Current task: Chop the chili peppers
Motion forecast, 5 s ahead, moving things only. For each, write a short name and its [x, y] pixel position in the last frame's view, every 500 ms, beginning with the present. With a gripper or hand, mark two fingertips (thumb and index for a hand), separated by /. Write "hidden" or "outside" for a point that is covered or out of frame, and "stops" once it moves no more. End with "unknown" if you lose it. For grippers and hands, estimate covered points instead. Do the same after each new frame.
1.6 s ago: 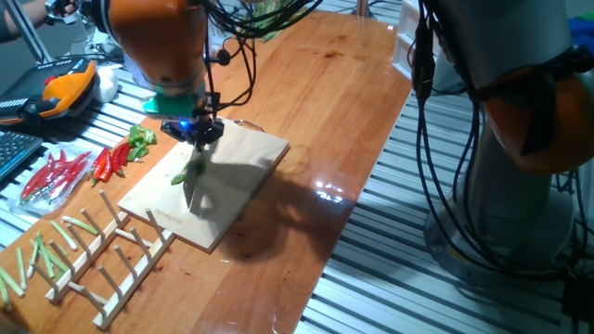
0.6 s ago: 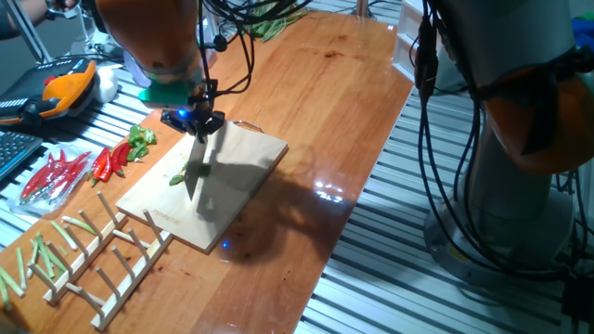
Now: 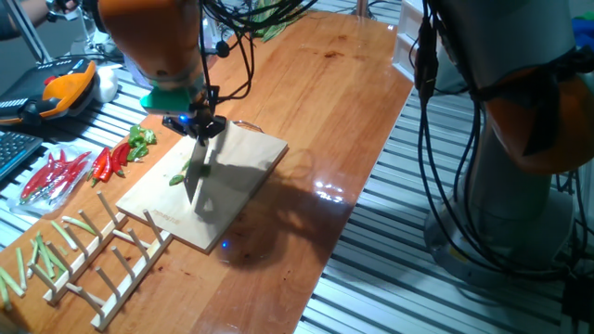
steel cleaver: [198, 161] [198, 164] [197, 167] [197, 166] [196, 157] [195, 159] [186, 155] [176, 152] [172, 149] [173, 149] [185, 151]
human hand: [69, 7]/[76, 4] [70, 9]/[77, 5] [70, 11]/[78, 6] [69, 10]/[77, 6] [68, 6]/[75, 2] [67, 8]/[74, 4] [58, 9]/[65, 4] [49, 10]/[56, 4] [43, 10]/[51, 5] [43, 11]/[50, 5] [48, 8]/[56, 3]
gripper: [200, 140]/[201, 140] [200, 144]/[201, 144] [200, 147]/[201, 147] [199, 148]/[200, 148] [198, 137]/[199, 137] [200, 140]/[201, 140] [198, 139]/[199, 139] [178, 134]/[179, 134] [174, 131]/[175, 131] [174, 132]/[175, 132] [184, 132]/[185, 132]

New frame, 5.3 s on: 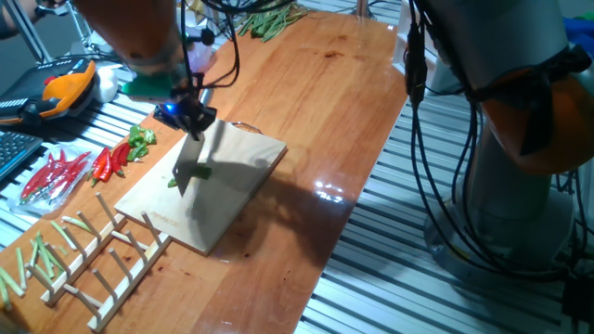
steel cleaver: [190, 154] [199, 158] [200, 164] [200, 166] [200, 168] [201, 171] [196, 162] [190, 154] [184, 146] [171, 148] [167, 152]
human hand: [54, 7]/[61, 3] [63, 6]/[71, 2] [68, 9]/[75, 5] [68, 10]/[75, 6] [66, 11]/[73, 6] [65, 11]/[72, 6] outside outside outside outside outside
gripper: [195, 136]/[196, 136] [203, 139]/[204, 139] [205, 144]/[206, 144] [205, 145]/[206, 146] [205, 148]/[206, 148] [205, 151]/[206, 151] [205, 151]/[206, 152] [203, 143]/[204, 143] [181, 130]/[183, 130] [160, 132]/[161, 132] [157, 138]/[158, 137]

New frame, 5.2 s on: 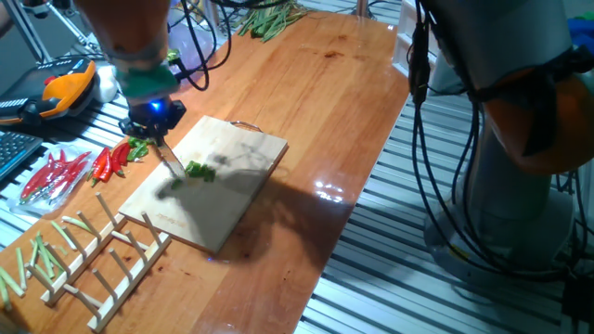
steel cleaver: [167, 154] [173, 164] [179, 174] [182, 181] [184, 186] [185, 190] [188, 186] [191, 177] [189, 169] [178, 164] [168, 162]
gripper: [158, 142]/[159, 142] [165, 156]/[166, 156] [168, 162]/[169, 161] [170, 167]/[171, 166] [171, 169]/[172, 169] [170, 170]/[171, 170] [171, 169]/[172, 168] [175, 161]/[176, 160] [175, 155]/[176, 154] [166, 150]/[167, 149] [153, 150]/[154, 150]

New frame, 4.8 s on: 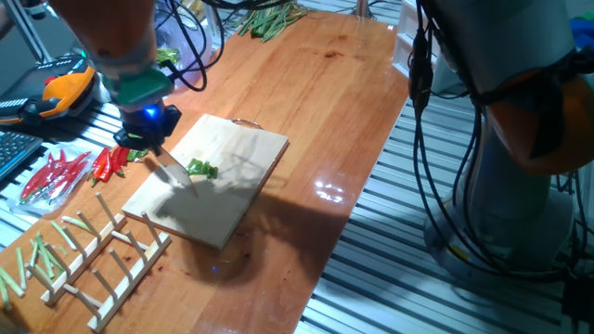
steel cleaver: [167, 163] [169, 159] [170, 156] [171, 153] [153, 150] [126, 154] [108, 175] [101, 192] [102, 199] [110, 208] [118, 218]
gripper: [156, 150]/[157, 150] [154, 146]/[155, 145] [154, 145]/[155, 145] [155, 146]/[156, 145] [144, 146]/[145, 145] [106, 145]/[107, 144] [89, 165]/[90, 164] [75, 186]/[76, 185] [78, 189]/[79, 188] [88, 198]/[89, 197] [95, 210]/[96, 209]

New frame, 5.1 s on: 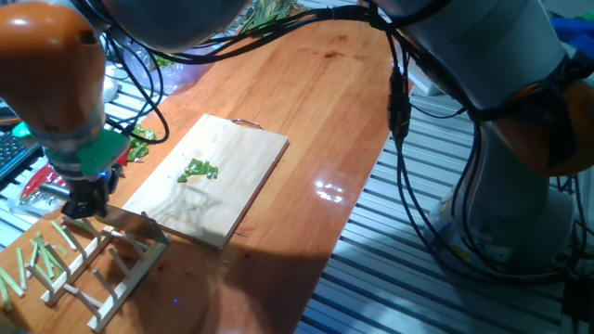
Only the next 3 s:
gripper: [97, 210]/[97, 209] [100, 215]/[101, 214] [104, 217]/[104, 216] [102, 219]/[105, 216] [97, 213]/[101, 209] [88, 186]/[91, 183] [98, 146]/[98, 146]

